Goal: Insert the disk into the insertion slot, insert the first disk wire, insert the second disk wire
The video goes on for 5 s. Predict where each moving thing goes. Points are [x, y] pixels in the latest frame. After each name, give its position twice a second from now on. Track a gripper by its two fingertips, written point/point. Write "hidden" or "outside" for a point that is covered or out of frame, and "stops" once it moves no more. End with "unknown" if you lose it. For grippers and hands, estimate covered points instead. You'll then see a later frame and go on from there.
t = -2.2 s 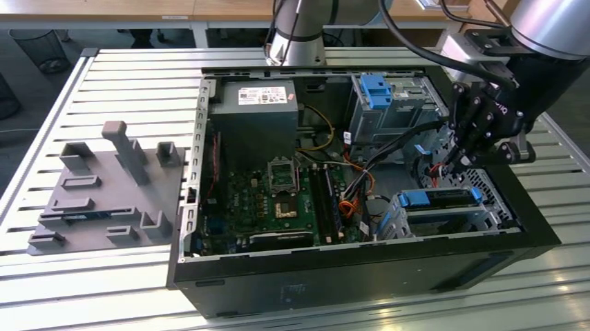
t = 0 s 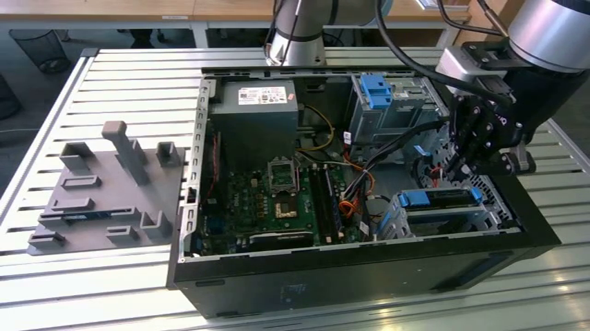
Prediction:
gripper: [453, 173]/[455, 177] [454, 177]/[456, 181] [453, 179]/[455, 183] [454, 183]/[456, 187] stops

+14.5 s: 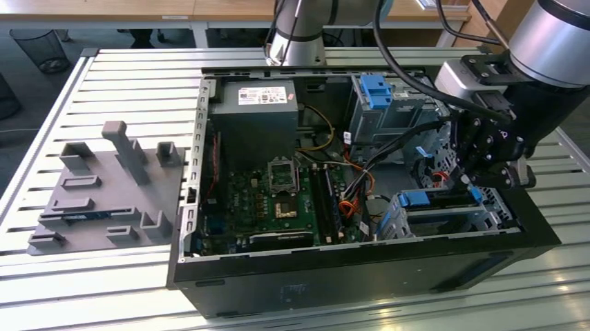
gripper: [455, 185]/[455, 186] [451, 186]/[452, 186] [452, 180]/[452, 180] [449, 172]/[449, 173] [445, 169]/[445, 169] [437, 169]/[437, 169] [427, 163]/[427, 164] [425, 159]/[425, 159] [423, 155]/[425, 159] [421, 154]/[425, 162] [421, 156]/[426, 165]

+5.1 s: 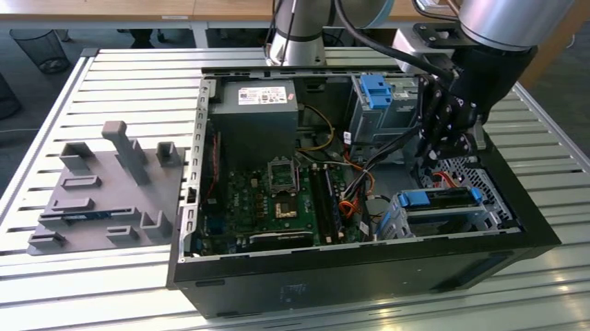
gripper: [421, 157]/[426, 165] [423, 159]/[427, 168] [426, 164]/[428, 167] [427, 165]/[429, 167] [426, 163]/[428, 165] [427, 165]/[428, 168] [427, 167]/[429, 170] [425, 161]/[426, 164] [425, 162]/[426, 165] [427, 167]/[429, 170] [429, 172]/[431, 175]

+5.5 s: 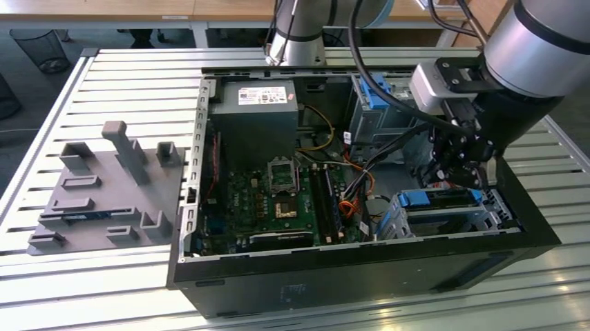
gripper: [431, 176]/[432, 179] [433, 179]/[434, 183] [434, 181]/[435, 184] [435, 183]/[437, 186] [436, 184]/[437, 188] stops

